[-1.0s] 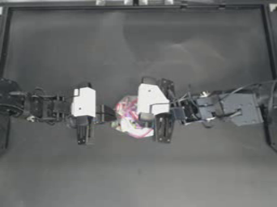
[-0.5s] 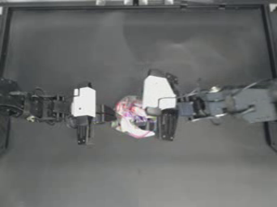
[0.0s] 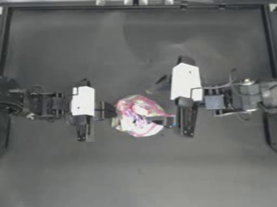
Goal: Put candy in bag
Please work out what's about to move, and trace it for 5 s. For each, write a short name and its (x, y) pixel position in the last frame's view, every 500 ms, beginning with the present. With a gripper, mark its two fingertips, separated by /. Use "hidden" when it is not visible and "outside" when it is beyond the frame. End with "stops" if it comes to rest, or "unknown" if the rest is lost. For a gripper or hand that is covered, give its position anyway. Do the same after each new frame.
left gripper: (121, 112)/(121, 114) (118, 110)/(118, 112) (115, 108)/(115, 110) (113, 106)/(113, 108) (114, 98)/(115, 123) (113, 94)/(114, 123) (97, 85)/(99, 113) (73, 79)/(74, 109) (55, 76)/(56, 108) (47, 74)/(49, 106) (43, 72)/(45, 104)
right gripper: (146, 92)/(145, 120) (152, 91)/(153, 120) (158, 90)/(160, 119) (165, 89)/(167, 118) (165, 90)/(167, 119) (166, 90)/(168, 120) (173, 88)/(176, 119) (184, 83)/(184, 111) (193, 76)/(191, 103) (200, 70)/(198, 98) (208, 63)/(205, 93)

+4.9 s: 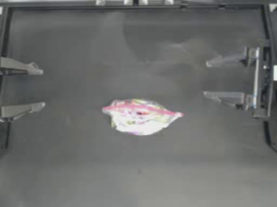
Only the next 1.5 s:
left gripper: (43, 72)/(45, 104) (41, 69)/(43, 101) stops
right gripper: (206, 64)/(204, 93) (216, 57)/(214, 88) (221, 55)/(218, 87) (223, 55)/(220, 86)

